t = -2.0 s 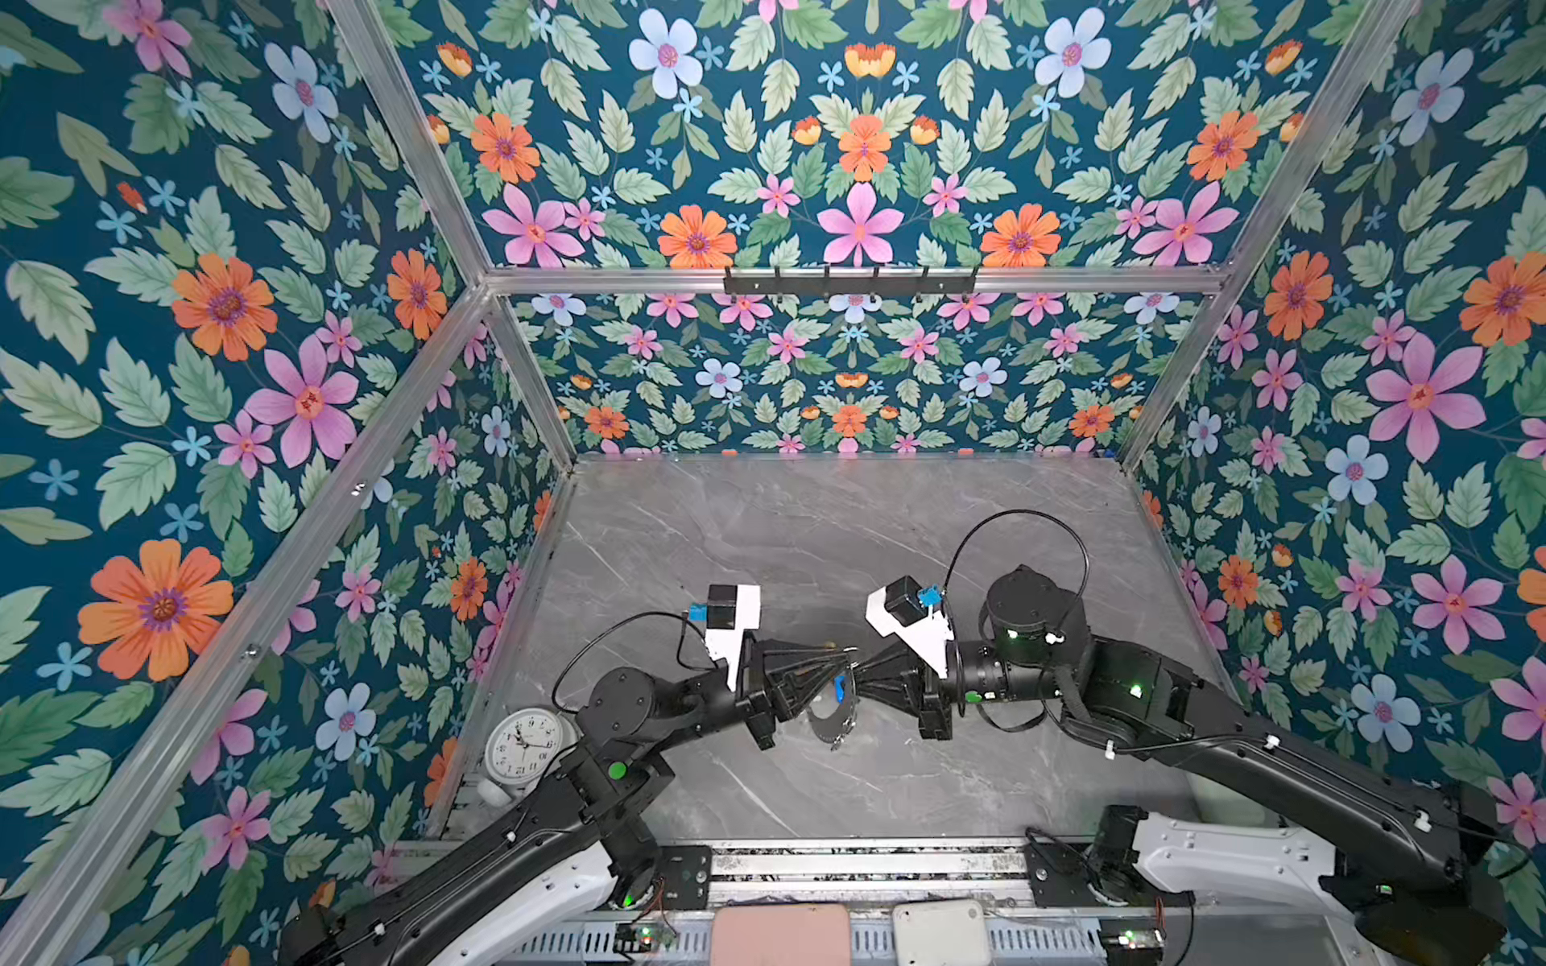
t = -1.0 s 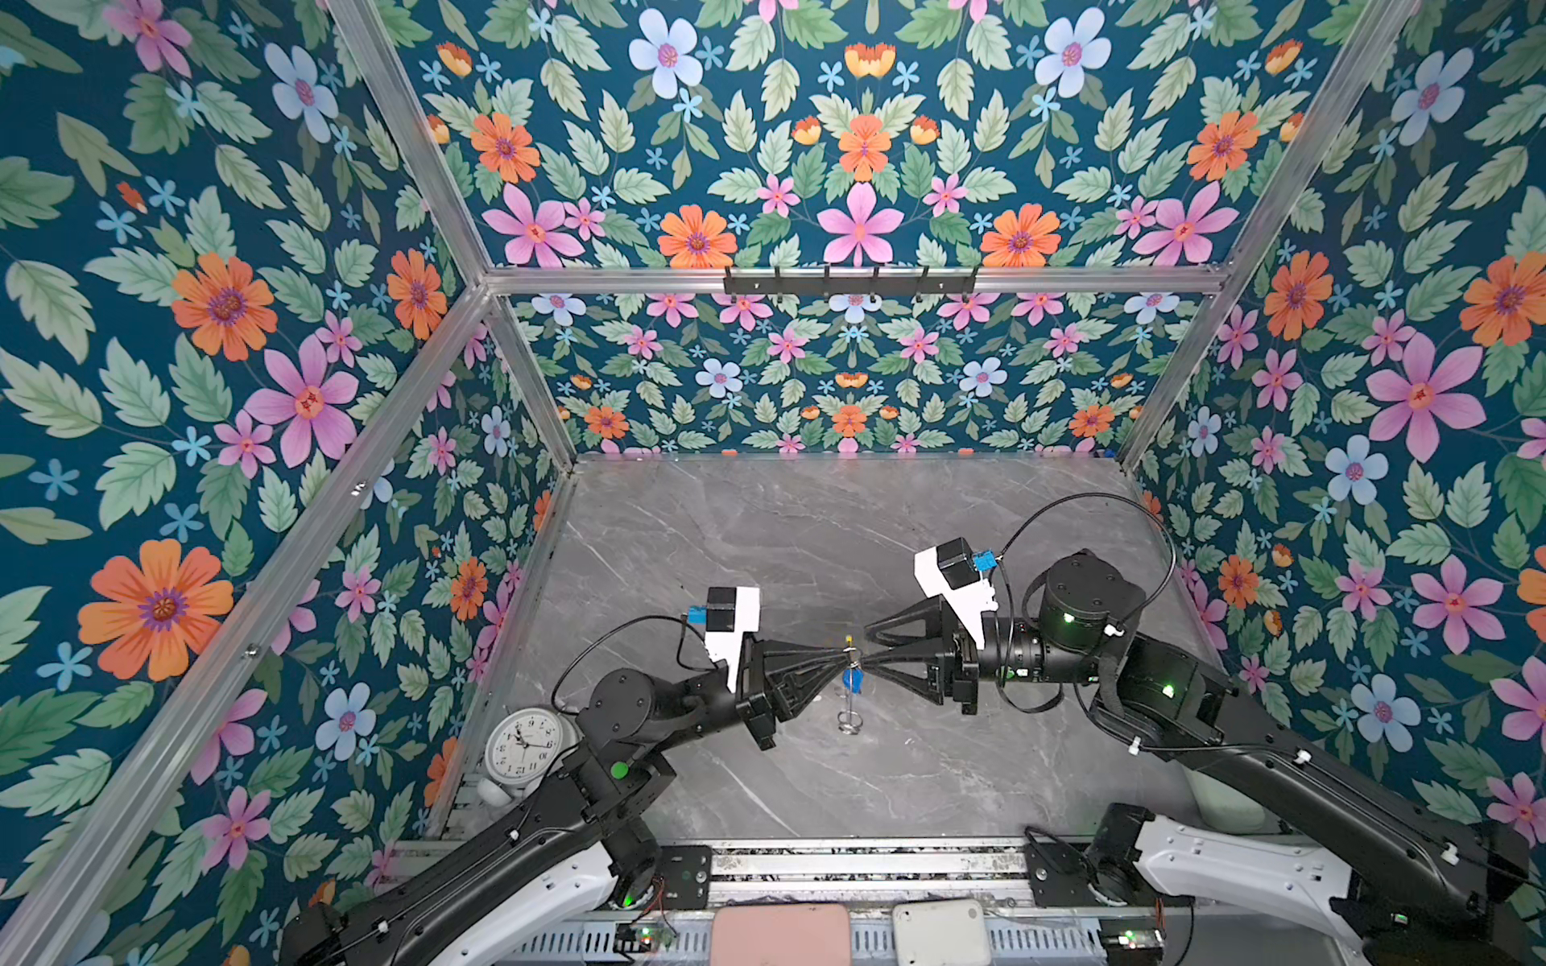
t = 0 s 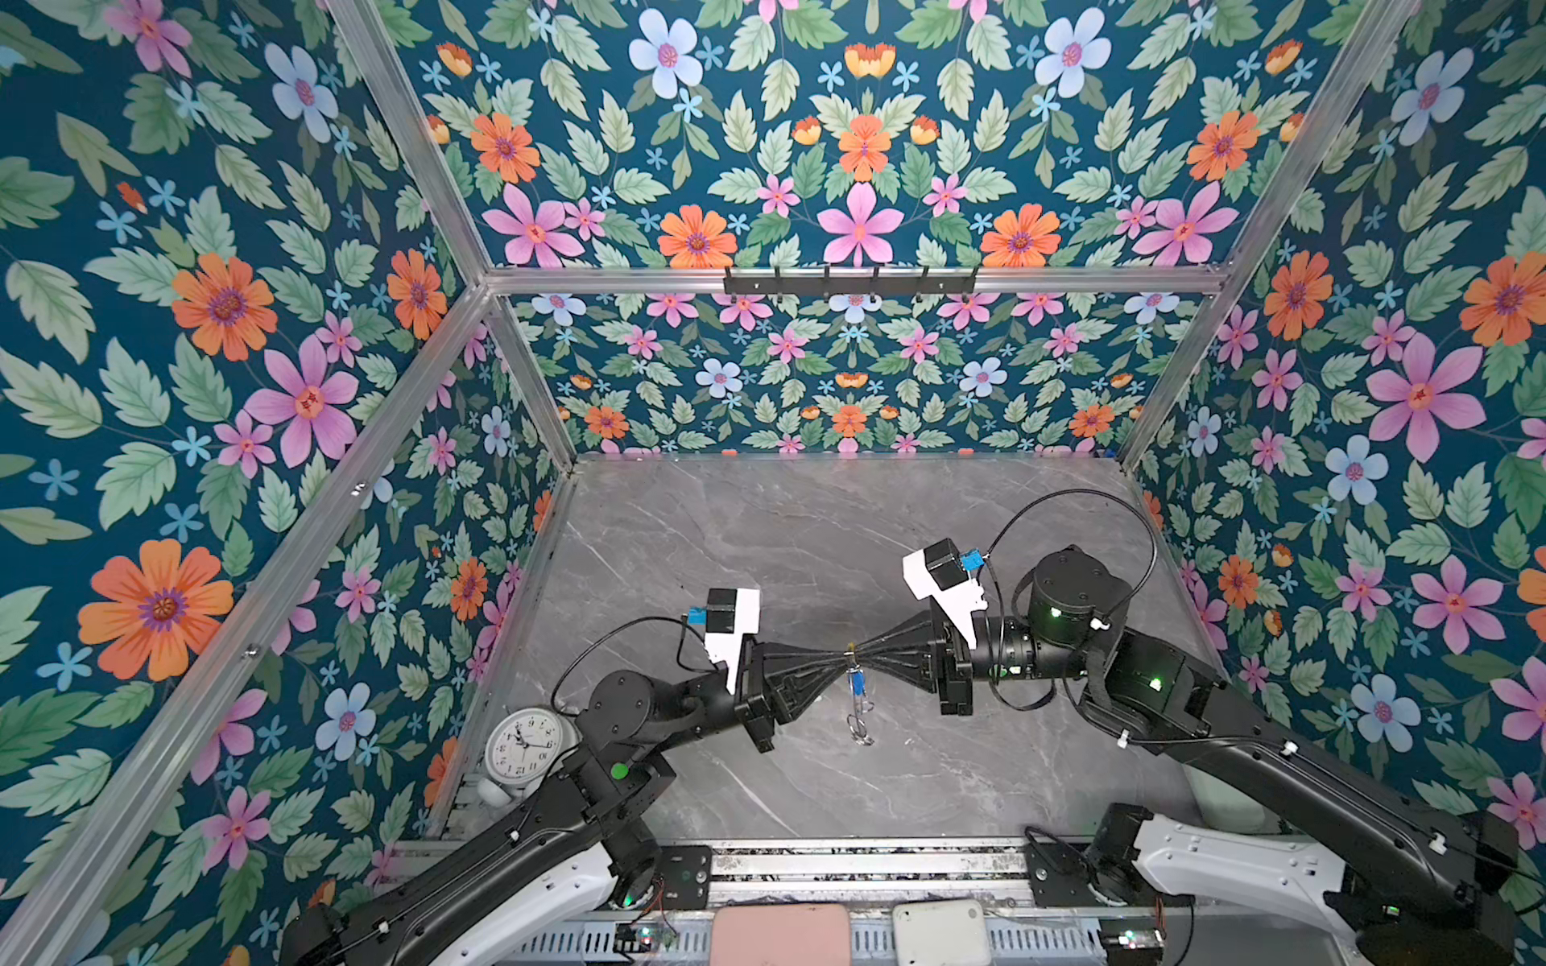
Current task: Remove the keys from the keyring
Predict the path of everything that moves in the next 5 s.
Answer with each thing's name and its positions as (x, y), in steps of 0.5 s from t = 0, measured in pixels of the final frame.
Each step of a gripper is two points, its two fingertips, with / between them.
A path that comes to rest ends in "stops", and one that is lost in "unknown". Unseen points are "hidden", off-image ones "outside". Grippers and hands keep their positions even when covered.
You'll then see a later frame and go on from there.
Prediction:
robot's right gripper: (856, 655)/(856, 654) (867, 660)/(867, 659) (875, 665)/(875, 664) (877, 666)/(878, 666) (874, 674)/(877, 649) (881, 683)/(887, 647) (856, 683)/(861, 654) (853, 665)/(855, 656) (848, 672)/(848, 670) stops

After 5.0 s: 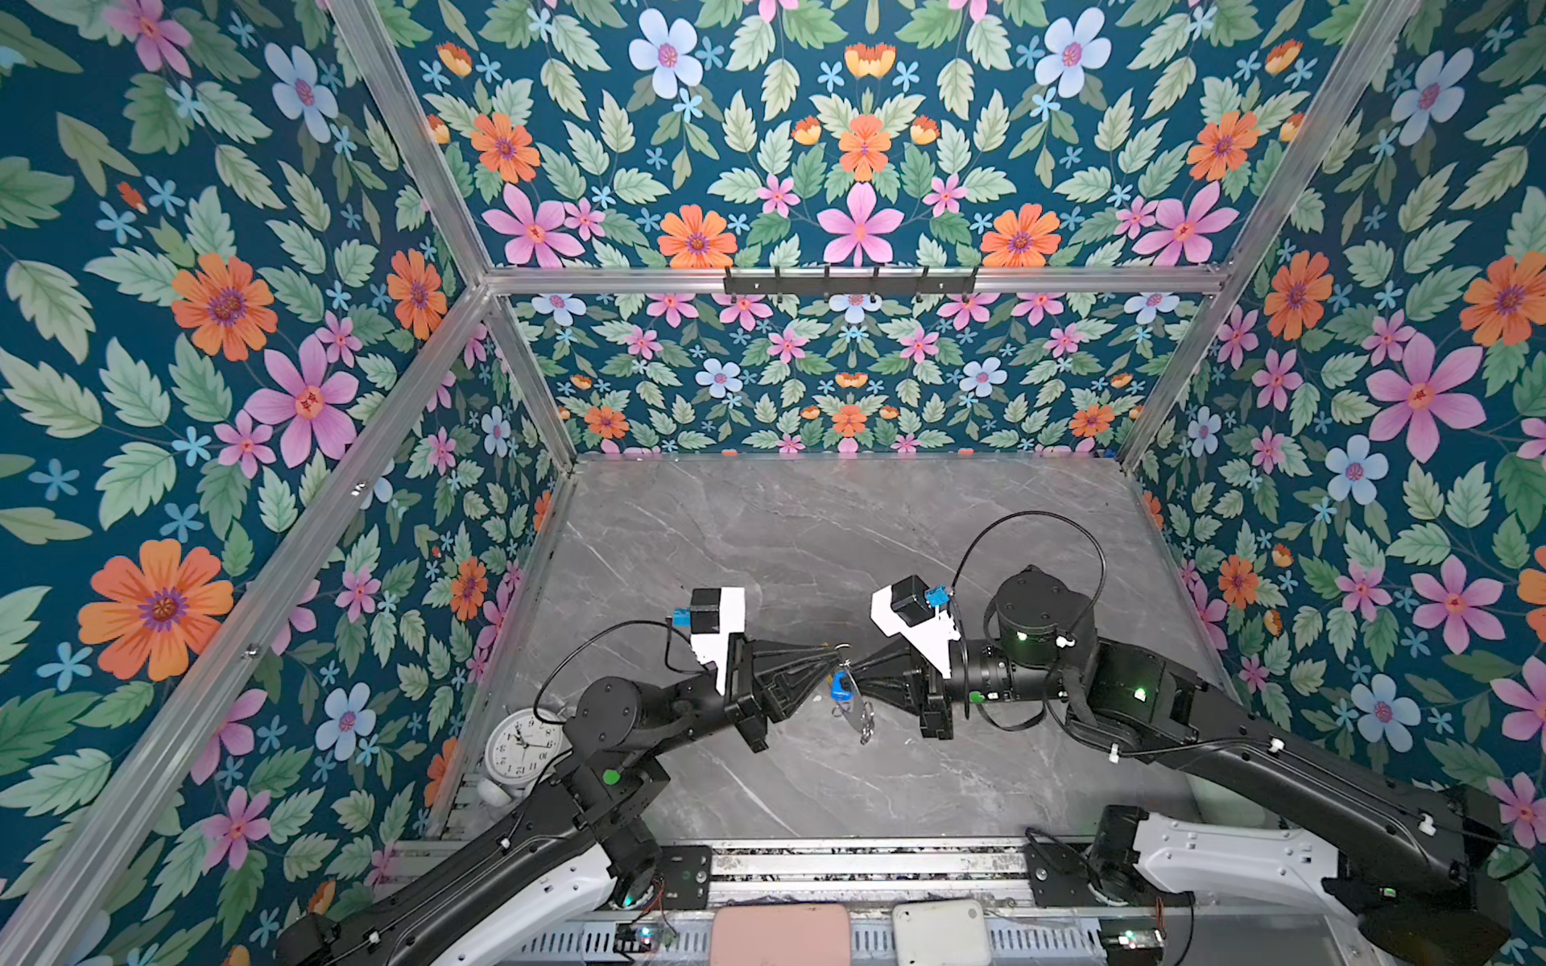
large metal keyring with yellow sleeve: (850, 688) (824, 679) stops
blue-headed key: (838, 683) (839, 686) (828, 690) (851, 687) (883, 681) (873, 687) (847, 699) (836, 710) stops
robot's right gripper: (842, 681)/(842, 679) (846, 682)/(846, 680) (822, 684)/(822, 683) (852, 687)/(852, 685) (888, 677)/(889, 675) (883, 690)/(884, 689) (844, 691)/(845, 691) (838, 703)/(839, 702) (839, 707)/(860, 696) (850, 671)/(880, 654) (891, 647)/(919, 624)

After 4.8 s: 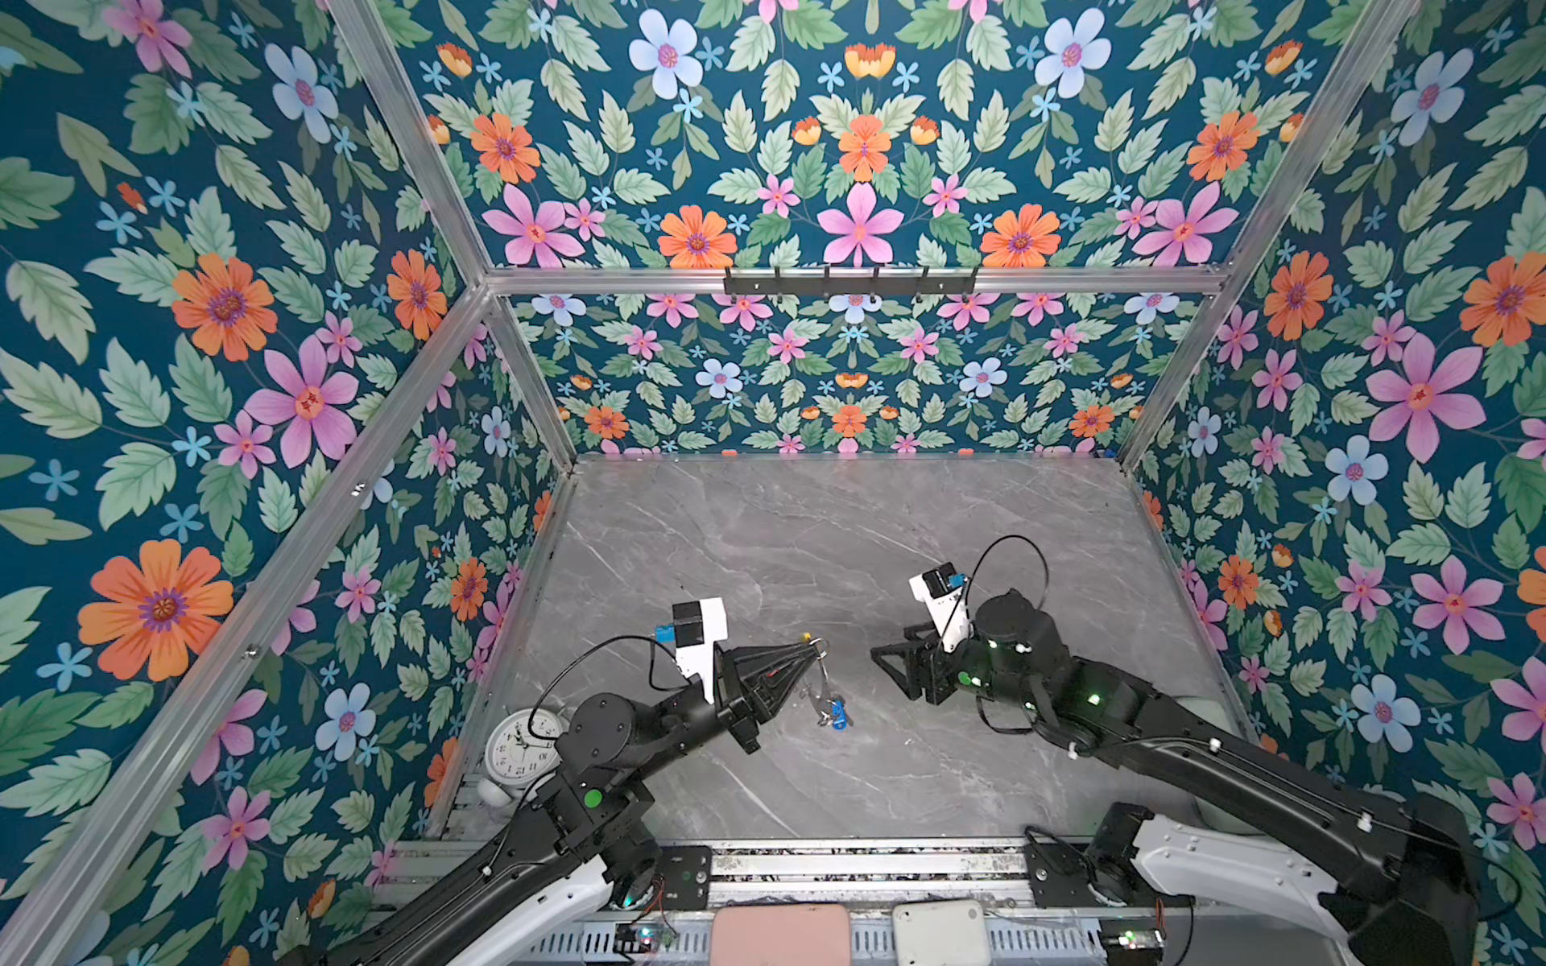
large metal keyring with yellow sleeve: (814, 679) (819, 683) (827, 680) (834, 677) (853, 668) (898, 657) (908, 687) (906, 701) stops
robot's left gripper: (818, 648)/(818, 648) (825, 647)/(825, 647) (833, 645)/(833, 646) (833, 644)/(833, 644) (832, 642)/(833, 643) (799, 616)/(828, 663) (790, 616)/(823, 660) (788, 616)/(821, 660) (754, 587)/(807, 609) (628, 553)/(694, 536) (591, 600)/(650, 584)
robot's right gripper: (873, 654)/(903, 634) (885, 672)/(909, 635) (854, 707)/(875, 654) (826, 695)/(856, 645) (839, 668)/(841, 666) (899, 635)/(900, 634) (910, 680)/(911, 680) (917, 679)/(938, 680) (943, 628)/(982, 628) (965, 588)/(1022, 591) (983, 580)/(1045, 588)

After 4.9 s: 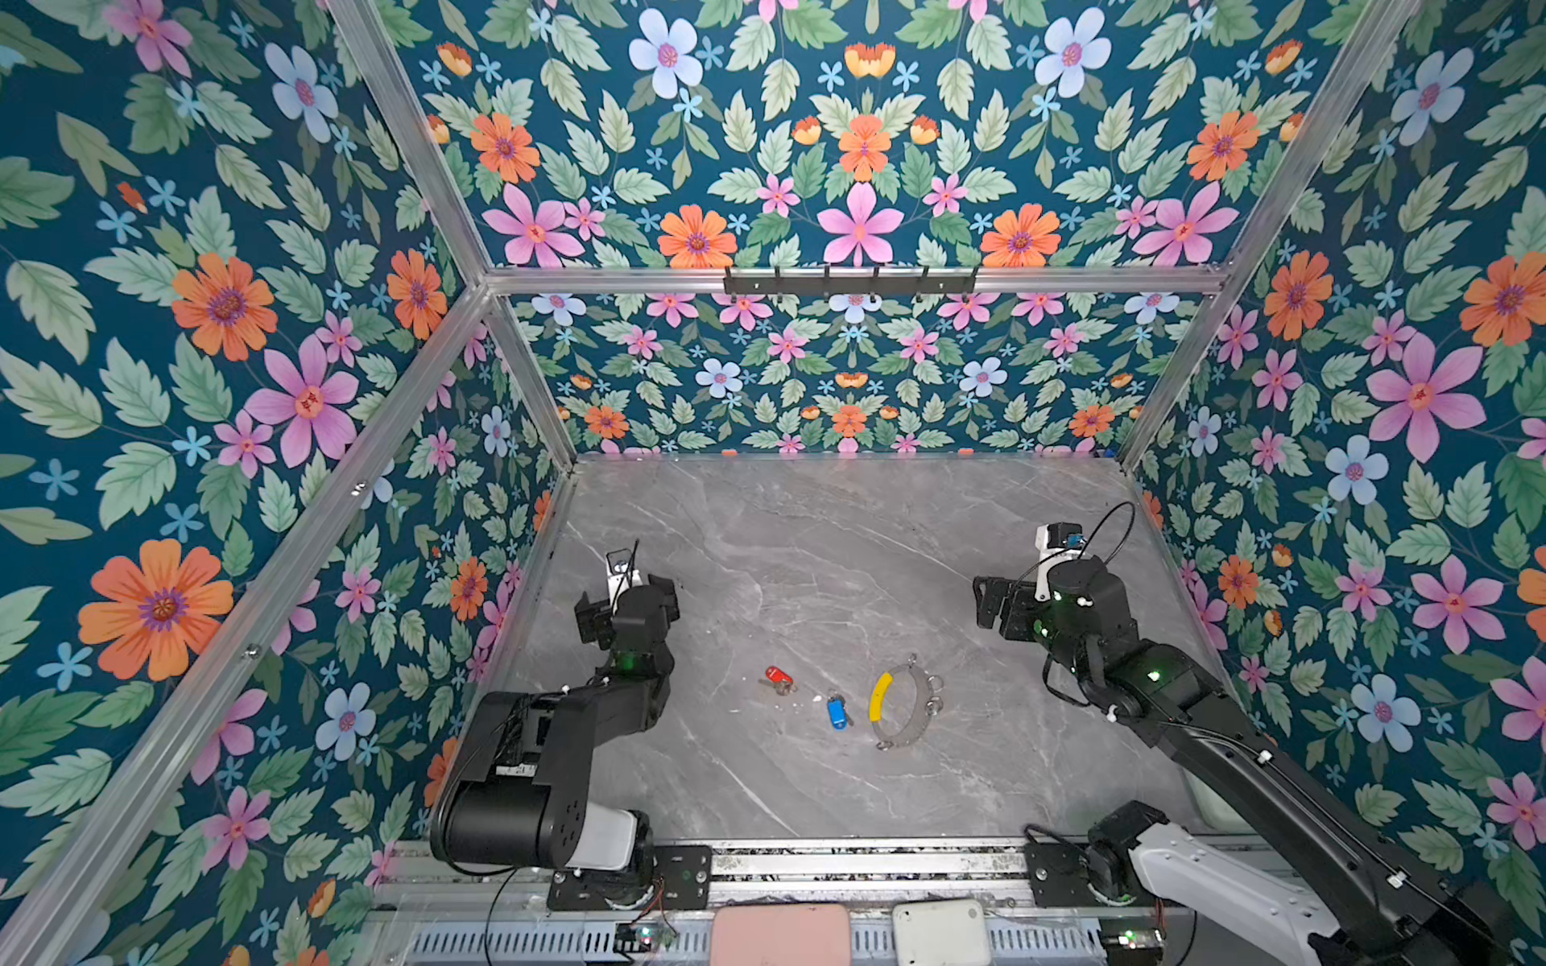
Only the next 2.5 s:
robot's right gripper: (977, 583)/(1039, 589) (1008, 567)/(1076, 572) (1054, 588)/(1118, 601) (1043, 591)/(1102, 602) stops

